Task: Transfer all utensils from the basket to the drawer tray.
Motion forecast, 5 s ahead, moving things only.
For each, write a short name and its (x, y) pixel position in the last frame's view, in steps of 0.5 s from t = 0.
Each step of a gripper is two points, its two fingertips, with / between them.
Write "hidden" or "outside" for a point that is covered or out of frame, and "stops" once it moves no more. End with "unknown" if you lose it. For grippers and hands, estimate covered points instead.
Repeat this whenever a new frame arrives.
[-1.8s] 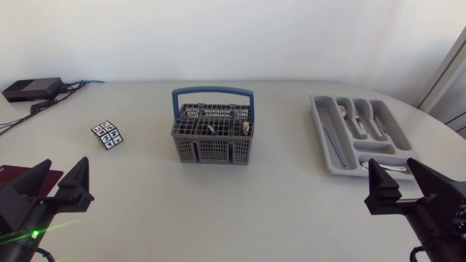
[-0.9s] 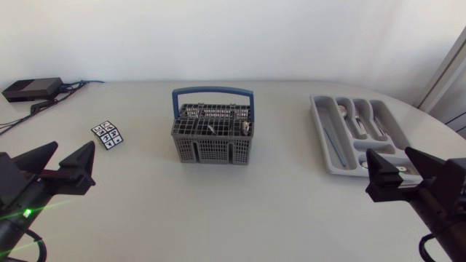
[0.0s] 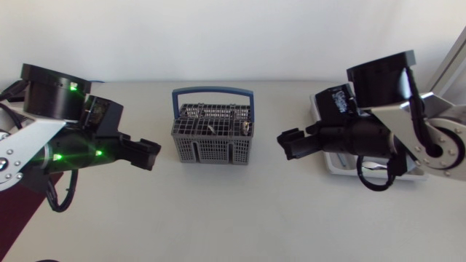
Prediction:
robot's left gripper: (131, 137)/(163, 149) (156, 133)/(184, 145) (166, 125)/(193, 136) (168, 123)/(195, 134) stops
robot's right gripper: (275, 142)/(306, 133) (252, 138)/(275, 133) (242, 126)/(254, 124) (240, 126)/(247, 125) (240, 124)/(254, 122) (236, 133)/(249, 131) (237, 135)/(248, 133) (238, 130)/(249, 128) (240, 132)/(247, 131) (242, 130)/(244, 130) (243, 128)/(243, 128)

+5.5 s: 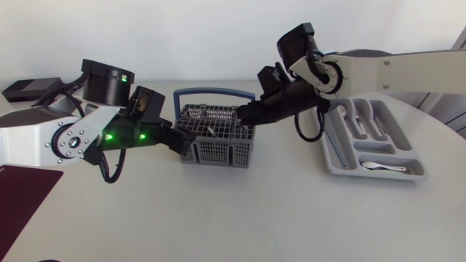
small metal spoon: (245, 132) (245, 128) (244, 136) (244, 138) hidden hidden hidden hidden hidden (246, 124) (249, 107)
robot's left gripper: (172, 123)/(199, 135) (173, 124)/(200, 137) (175, 125)/(202, 137) (177, 126)/(203, 139) (178, 126)/(204, 139) (178, 127)/(204, 141) (178, 128)/(205, 141) (179, 129)/(205, 142) stops
robot's right gripper: (242, 124)/(242, 124) (243, 112)/(244, 112) (242, 123)/(246, 122) (239, 130)/(253, 128) (239, 133)/(250, 131) (239, 136)/(246, 135) (242, 138)/(244, 137) (242, 136)/(243, 136) (243, 130)/(243, 130) (244, 120)/(244, 120) (259, 90)/(259, 90)

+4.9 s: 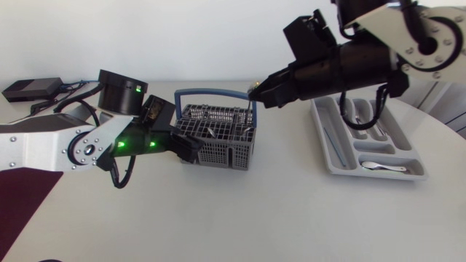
small metal spoon: (249, 107) hidden hidden hidden (383, 167) stops
robot's left gripper: (181, 130)/(207, 144) (183, 133)/(208, 147) (183, 132)/(209, 146) (182, 133)/(208, 147) (182, 126)/(209, 137) (188, 125)/(215, 131) (192, 135)/(219, 136) (200, 138)/(224, 137) (207, 133)/(226, 131) (209, 132)/(222, 131) (213, 134)/(222, 132)
robot's right gripper: (251, 96)/(251, 96) (325, 120)/(325, 120) (387, 144)/(387, 144) (400, 154)/(400, 153) (375, 163)/(397, 156) (350, 153)/(379, 143) (329, 155)/(358, 144) (320, 158)/(348, 147) (313, 158)/(341, 146) stops

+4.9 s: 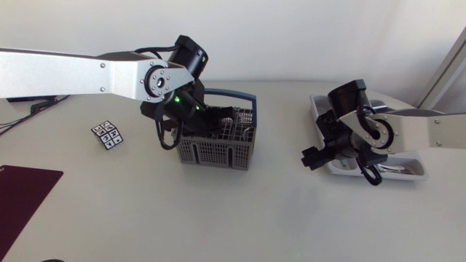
small metal spoon: (212, 139) hidden hidden hidden (212, 126) (211, 114) (222, 116) (241, 133) (255, 147) (267, 160) (267, 162)
robot's left gripper: (212, 133)/(222, 132) (214, 134)/(221, 133) (219, 133)/(220, 133) (218, 126)/(218, 126) (218, 115)/(218, 115) (214, 99)/(215, 99) (228, 103)/(228, 103) (249, 125)/(249, 125) (267, 146)/(268, 146) (268, 151)/(268, 151) (268, 152)/(268, 152)
robot's right gripper: (311, 159)/(338, 148) (311, 160)/(338, 148) (310, 159)/(338, 147) (309, 159)/(336, 147) (309, 159)/(336, 147) (310, 152)/(337, 140) (302, 142)/(331, 126) (280, 155)/(304, 131) (256, 176)/(274, 146) (254, 169)/(263, 154) (256, 166)/(257, 163)

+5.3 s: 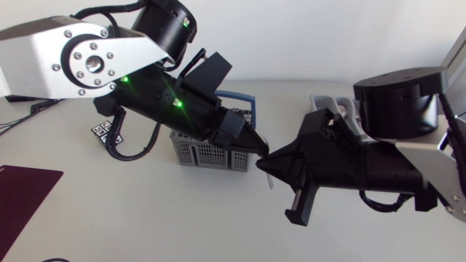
small metal spoon: (267, 163) (284, 166) (343, 162) (388, 157) (401, 156) (398, 161) (393, 168) (393, 168) hidden hidden hidden
robot's left gripper: (266, 152)/(269, 153) (254, 110)/(275, 112) (235, 112)/(257, 118) (234, 120)/(255, 132) (235, 127)/(254, 141) (229, 130)/(246, 147) (231, 131)/(247, 149) (238, 123)/(251, 138) (239, 127)/(251, 140) (249, 127)/(256, 134) (249, 127)/(250, 128)
robot's right gripper: (256, 166)/(257, 166) (274, 172)/(274, 172) (340, 158)/(340, 157) (386, 159)/(386, 158) (393, 158)/(393, 158) (391, 166)/(396, 156) (392, 163)/(407, 142) (374, 157)/(394, 137) (362, 159)/(384, 138) (356, 161)/(378, 139) (354, 165)/(376, 143)

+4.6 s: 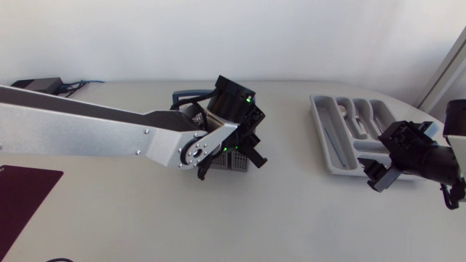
robot's left gripper: (249, 127)/(254, 133) (249, 127)/(250, 127) (243, 120)/(243, 120) (243, 112)/(243, 112) (241, 103)/(241, 103) (237, 93)/(237, 93) (237, 97)/(237, 97) (258, 112)/(258, 112) (264, 121)/(264, 121) stops
robot's right gripper: (356, 162)/(377, 140) (353, 164)/(374, 142) (348, 170)/(369, 147) (346, 169)/(367, 146) (341, 169)/(362, 145) (339, 171)/(360, 147) (322, 163)/(345, 138) (281, 162)/(301, 140) (267, 159)/(281, 146) (267, 156)/(272, 150) (267, 157)/(268, 156)

